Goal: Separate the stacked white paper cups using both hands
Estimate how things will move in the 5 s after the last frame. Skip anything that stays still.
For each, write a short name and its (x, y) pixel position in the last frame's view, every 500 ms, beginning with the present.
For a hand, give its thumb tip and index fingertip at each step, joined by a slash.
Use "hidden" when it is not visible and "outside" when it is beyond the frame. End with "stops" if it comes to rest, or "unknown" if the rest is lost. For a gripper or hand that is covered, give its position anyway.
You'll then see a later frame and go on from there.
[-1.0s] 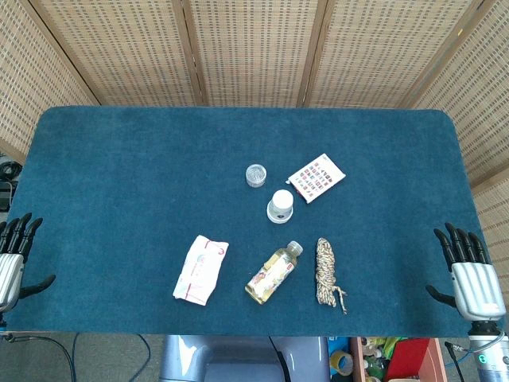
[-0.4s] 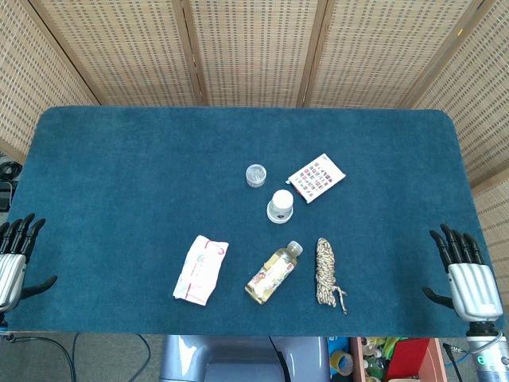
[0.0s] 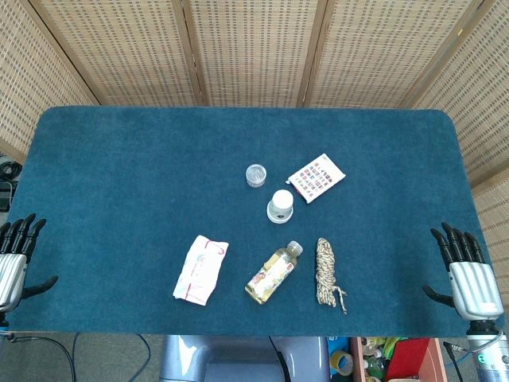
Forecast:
white paper cup stack: (280, 206) (280, 206) (280, 206) (280, 206) (280, 206) (282, 210) (282, 197) (285, 187) (277, 186) (270, 194) (270, 201)
single white paper cup: (280, 208) (280, 208) (280, 208) (280, 208) (280, 208) (281, 211) (279, 198) (280, 187) (272, 186) (265, 193) (264, 201)
left robot hand: (57, 277)/(45, 220) (57, 275)/(45, 219) (50, 272)/(36, 216) (55, 271)/(43, 216) (57, 272)/(47, 216) (60, 272)/(49, 216) (62, 271)/(50, 215) (67, 270)/(56, 215) (91, 260)/(79, 206) (137, 238)/(120, 185) (181, 234)/(174, 190)
right robot hand: (423, 286)/(431, 229) (384, 254)/(383, 203) (320, 221)/(306, 174) (291, 215)/(273, 173) (295, 220)/(278, 182) (293, 219)/(282, 193) (291, 210)/(289, 183) (295, 203)/(297, 173) (290, 204)/(292, 172) (284, 211)/(285, 179) (283, 217)/(285, 186)

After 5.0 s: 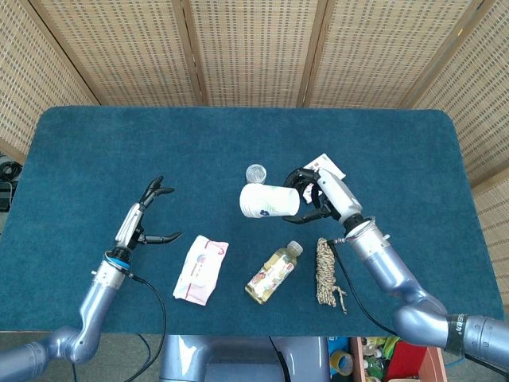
white paper cup stack: (270, 201) (272, 204) (266, 209) (266, 212) (265, 213) (266, 213) (267, 213) (268, 213) (272, 213) (286, 208) (310, 201)
single white paper cup: (264, 201) (266, 204) (261, 209) (261, 212) (260, 213) (262, 213) (262, 213) (263, 213) (260, 212) (240, 208) (206, 206)
left robot hand: (181, 234)/(174, 190) (204, 234)/(201, 204) (220, 233)/(216, 209) (227, 225)/(224, 206) (233, 235)/(231, 216) (240, 232)/(238, 213) (245, 230)/(241, 213) (250, 228)/(243, 208) (248, 225)/(241, 206) (231, 222)/(223, 204) (201, 221)/(192, 206)
right robot hand: (283, 217)/(285, 186) (285, 220)/(287, 189) (279, 224)/(280, 195) (278, 226)/(279, 197) (278, 228)/(278, 198) (278, 228)/(279, 198) (279, 228)/(281, 199) (279, 228)/(281, 199) (282, 228)/(283, 199) (294, 223)/(296, 195) (317, 217)/(321, 190)

